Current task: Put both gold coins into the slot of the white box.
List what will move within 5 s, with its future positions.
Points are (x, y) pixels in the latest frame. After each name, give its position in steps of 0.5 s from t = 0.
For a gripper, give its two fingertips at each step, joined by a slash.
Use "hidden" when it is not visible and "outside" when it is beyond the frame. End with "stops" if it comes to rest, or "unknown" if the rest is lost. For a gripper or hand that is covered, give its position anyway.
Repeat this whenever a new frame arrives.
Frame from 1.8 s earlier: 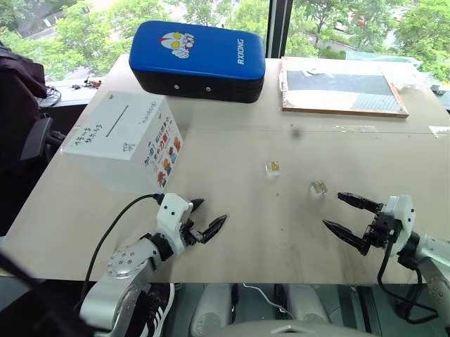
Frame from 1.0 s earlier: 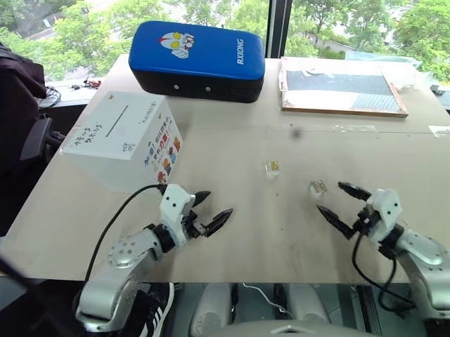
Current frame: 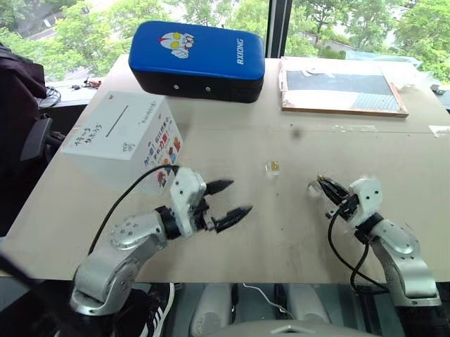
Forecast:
gold coin: (321, 179) (292, 155) (273, 143) (264, 150) (195, 99) hidden hidden hidden hidden hidden hidden
gold coin: (274, 166) (274, 166) (274, 166) hidden (274, 166) (274, 166) (274, 166) (274, 166) (271, 166) hidden (266, 146)
left gripper: (234, 181)/(253, 206) (254, 152)/(266, 163) (266, 137)/(272, 138) (261, 143)/(263, 146) (193, 91)/(196, 95) (141, 88)/(144, 91) (117, 109)/(121, 112) (98, 109)/(121, 113) (157, 143)/(182, 158) (201, 171)/(218, 193) (218, 162)/(236, 179)
right gripper: (321, 177)/(318, 180) (293, 155)/(290, 158) (274, 143)/(271, 146) (272, 144)/(266, 151) (283, 126)/(272, 150) (285, 118)/(275, 150) (282, 118)/(273, 150) (281, 118)/(271, 149) (280, 140)/(265, 161) (274, 157)/(265, 165) (266, 140)/(263, 143)

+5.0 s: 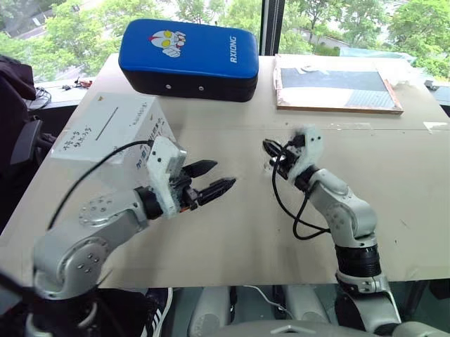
gold coin: (266, 146) (252, 126) (241, 121) (231, 117) hidden hidden (231, 120) (230, 122) (204, 94) (165, 88) (120, 109)
left gripper: (218, 162)/(236, 179) (214, 131)/(226, 132) (224, 122)/(232, 123) (233, 116)/(239, 116) (229, 113)/(233, 114) (227, 114)/(231, 116) (228, 116)/(231, 118) (228, 120)/(231, 122) (201, 92)/(204, 95) (162, 86)/(166, 89) (120, 108)/(124, 111)
right gripper: (266, 140)/(263, 143) (255, 117)/(252, 121) (242, 113)/(240, 116) (233, 109)/(230, 112) (231, 109)/(229, 112) (233, 108)/(230, 111) (233, 108)/(230, 112) (232, 110)/(229, 113) (257, 101)/(247, 113) (264, 105)/(254, 128) (251, 119)/(246, 150)

